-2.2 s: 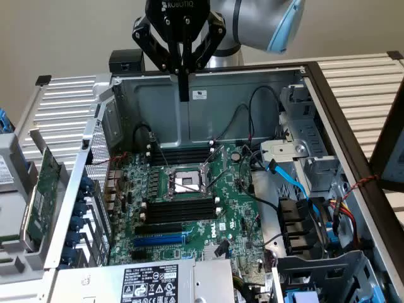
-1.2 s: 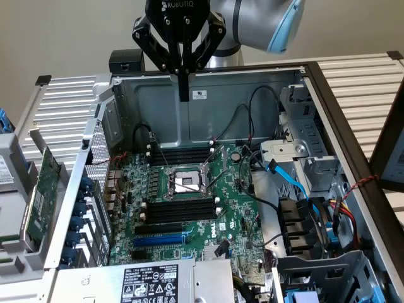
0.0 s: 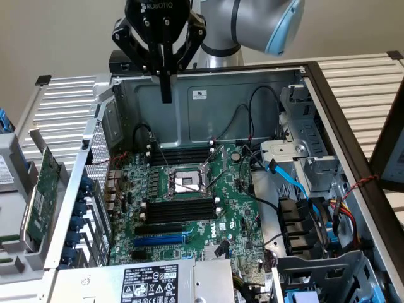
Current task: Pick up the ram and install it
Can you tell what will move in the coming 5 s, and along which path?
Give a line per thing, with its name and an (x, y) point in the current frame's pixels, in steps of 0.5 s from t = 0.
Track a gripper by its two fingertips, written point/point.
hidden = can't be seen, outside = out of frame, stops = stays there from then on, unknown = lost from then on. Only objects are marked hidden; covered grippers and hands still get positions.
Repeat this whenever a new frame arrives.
black Robotiq gripper: (165, 103)/(169, 103) (150, 104)/(155, 104) (135, 105)/(140, 105) (120, 107)/(125, 107) (105, 109)/(110, 109) (90, 110)/(95, 110) (76, 112)/(81, 112) (61, 115)/(66, 114) (45, 117)/(50, 117) (27, 120)/(33, 120) (16, 122)/(22, 121)

